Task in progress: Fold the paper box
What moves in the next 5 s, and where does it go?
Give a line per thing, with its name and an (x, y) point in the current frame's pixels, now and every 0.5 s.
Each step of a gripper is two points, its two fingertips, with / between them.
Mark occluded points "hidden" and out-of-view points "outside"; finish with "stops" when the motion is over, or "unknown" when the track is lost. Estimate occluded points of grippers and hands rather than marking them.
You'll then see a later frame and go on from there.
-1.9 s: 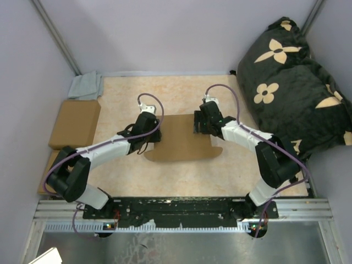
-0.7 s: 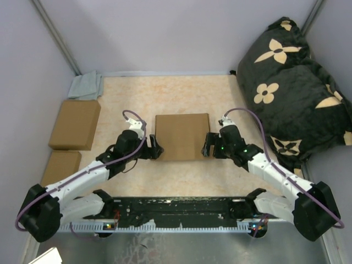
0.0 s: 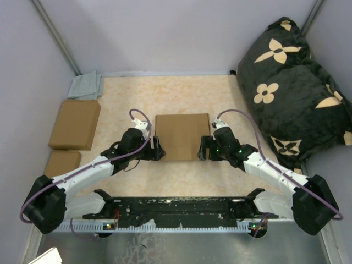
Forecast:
robot's left gripper: (153, 152)/(165, 153) (151, 153)/(164, 155) (153, 154)/(165, 156) (156, 153)/(166, 154) (155, 156)/(166, 157) (154, 156)/(165, 158) (155, 157)/(165, 158) (155, 160)/(163, 161) (156, 157)/(164, 158) stops

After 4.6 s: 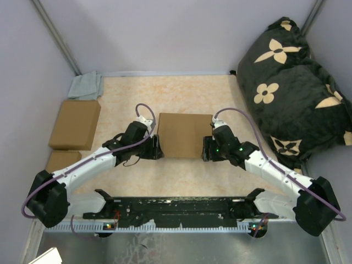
robot's left gripper: (156, 155)/(164, 155) (155, 155)/(163, 155) (156, 155)/(164, 156) (158, 156)/(166, 157) (158, 155)/(166, 156) (157, 151)/(166, 152) (160, 147)/(160, 147) (166, 157)/(166, 157) (168, 153)/(168, 153) (166, 153)/(166, 153) (169, 151)/(169, 151)
robot's right gripper: (202, 156)/(212, 155) (202, 155)/(212, 155) (203, 157)/(214, 156) (204, 156)/(214, 155) (203, 154)/(213, 153) (202, 154)/(217, 152) (201, 119)/(201, 119) (176, 109)/(176, 109) (173, 113)/(174, 113) (171, 116)/(172, 116) (175, 121)/(176, 121)

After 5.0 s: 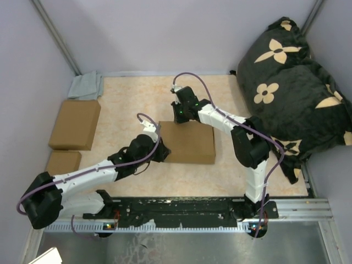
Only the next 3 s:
robot's left gripper: (169, 150)/(170, 151) (189, 157)/(190, 158) (204, 170)/(205, 171) (210, 166)/(210, 166) (206, 156)/(211, 158) (188, 128)/(200, 132) (151, 137)/(164, 138)
robot's right gripper: (175, 121)/(176, 121) (199, 119)/(200, 119) (204, 123)/(205, 123) (203, 124)/(204, 124) (198, 119)/(211, 118) (207, 108)/(225, 107) (220, 128)/(239, 129)

